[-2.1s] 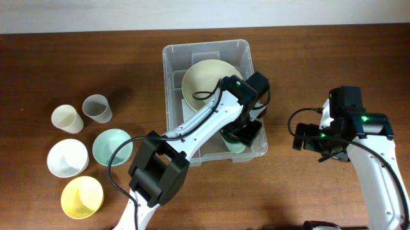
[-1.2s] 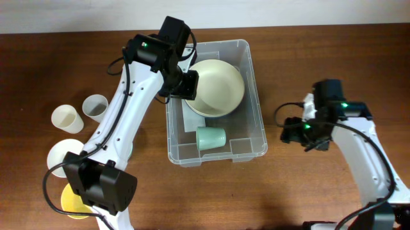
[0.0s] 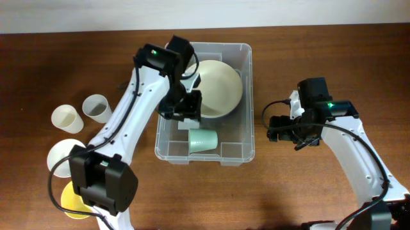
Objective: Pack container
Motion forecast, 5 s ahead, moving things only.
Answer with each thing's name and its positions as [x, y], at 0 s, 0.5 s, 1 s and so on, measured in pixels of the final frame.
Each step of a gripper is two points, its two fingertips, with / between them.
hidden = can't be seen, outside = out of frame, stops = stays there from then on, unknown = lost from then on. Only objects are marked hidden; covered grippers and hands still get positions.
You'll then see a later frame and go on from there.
green cup: [203, 141] [205, 140] [208, 139] [216, 138] [222, 139] [218, 140] [215, 141] [220, 142] [225, 142] stops
robot's left gripper: [186, 121]/[200, 121] [190, 140]/[203, 139] [196, 140]/[209, 139] [208, 134]/[214, 134] [226, 138]/[226, 138] [215, 140]/[215, 140] [223, 144]/[223, 144] [221, 145]/[228, 147] [218, 140]/[226, 143] [105, 88]/[134, 83] [99, 108]/[122, 102]

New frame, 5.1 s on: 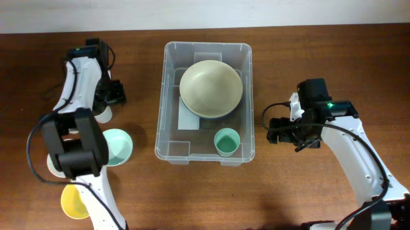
grey cup: [97, 109] hidden hidden hidden [226, 140] stops
cream cup: [67, 119] [67, 119] [67, 119] [67, 119] [67, 119] [67, 119] [67, 119] [72, 121] [79, 109] hidden hidden
robot's left gripper: [103, 110]/[121, 106] [120, 85]/[121, 85] [186, 94]/[187, 94] [232, 118]/[233, 118] [234, 141]/[240, 144] [176, 106]/[205, 110] [61, 111]/[92, 95] [85, 121]/[93, 117] [88, 116]/[88, 116] [149, 74]/[149, 74] [234, 112]/[234, 112]
robot's right gripper: [268, 137]/[296, 141] [268, 137]/[296, 141] [303, 136]/[332, 150] [313, 137]/[341, 154] stops

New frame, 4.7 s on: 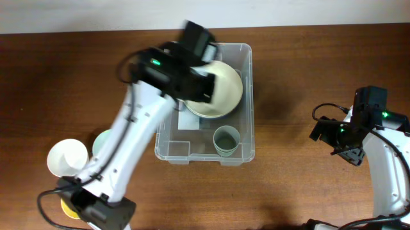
cream cup: hidden [227, 123] [227, 128] [226, 135] [226, 137] [226, 137] [226, 137] [225, 137] stops
large cream dish: [211, 89] [211, 89] [211, 89] [211, 89] [211, 89] [211, 89] [211, 89] [208, 89] [204, 89] stops
robot's left gripper: [204, 92]/[204, 92] [236, 125]/[237, 125] [236, 133]/[237, 133] [232, 134]/[242, 138] [191, 103]/[203, 105] [101, 84]/[119, 78] [90, 86]/[112, 78] [90, 86]/[112, 78] [90, 86]/[112, 78] [81, 89]/[116, 76] [66, 100]/[105, 86]
robot's right gripper: [312, 137]/[341, 154] [312, 137]/[341, 155] [312, 137]/[341, 155] [312, 137]/[341, 155] [317, 130]/[336, 141] [290, 81]/[291, 81] [265, 79]/[265, 79] [250, 79]/[250, 79] [243, 79]/[254, 79] [289, 85]/[313, 94] [327, 113]/[351, 128]

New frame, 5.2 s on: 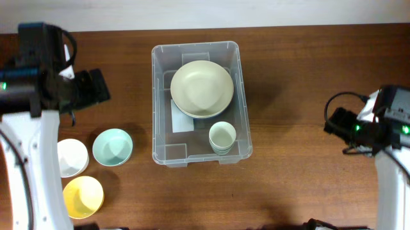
mint green bowl: [113, 148] [113, 148] [113, 148] [113, 148] [111, 140] [108, 129] [123, 118] [162, 118] [176, 139] [184, 137] [184, 136]
robot's left gripper: [62, 107]/[103, 92] [88, 145]/[124, 132] [110, 145]/[140, 131] [121, 143]/[139, 134] [125, 144]/[135, 140] [127, 138]/[127, 138] [134, 99]/[134, 99] [194, 117]/[194, 117] [196, 139]/[196, 139] [173, 126]/[190, 124] [66, 126]/[92, 108]
robot's right gripper: [327, 124]/[353, 139] [315, 156]/[350, 170] [308, 149]/[342, 162] [306, 144]/[339, 158] stops

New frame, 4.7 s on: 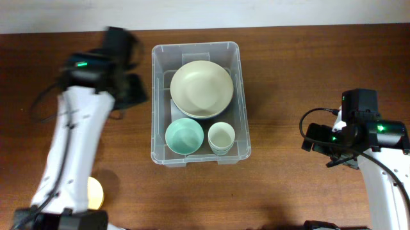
white bowl: hidden [68, 158] [68, 158] [68, 158] [70, 146] [107, 118] [163, 116] [183, 130] [184, 135] stops
robot's left gripper: [116, 107]/[142, 98] [67, 153]/[90, 134] [75, 160]/[95, 143] [84, 152]/[88, 149] [83, 146]/[83, 146] [123, 102]/[123, 102] [190, 114]/[190, 114] [198, 132]/[205, 133] [154, 112]/[173, 110] [71, 161]/[89, 134] [90, 195]/[104, 169]

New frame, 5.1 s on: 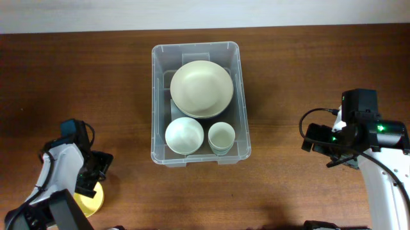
yellow bowl: [82, 197] [88, 195] [85, 152] [137, 136] [180, 126] [184, 135] stops
robot's left gripper: [93, 195]/[106, 170] [99, 180]/[99, 180] [100, 137]/[100, 137] [171, 106]/[171, 106] [199, 127]/[199, 127] [186, 129]/[204, 132] [124, 85]/[146, 79] [94, 82]/[128, 70] [107, 87]/[140, 85] [104, 136]/[138, 136] [97, 144]/[134, 143]
robot's right gripper: [305, 143]/[339, 155] [305, 143]/[339, 155] [305, 143]/[339, 155] [305, 143]/[339, 155] [305, 143]/[339, 155] [305, 142]/[338, 153] [264, 89]/[297, 88] [265, 84]/[296, 83] [277, 88]/[312, 88] [291, 141]/[326, 144] [293, 151]/[329, 155]

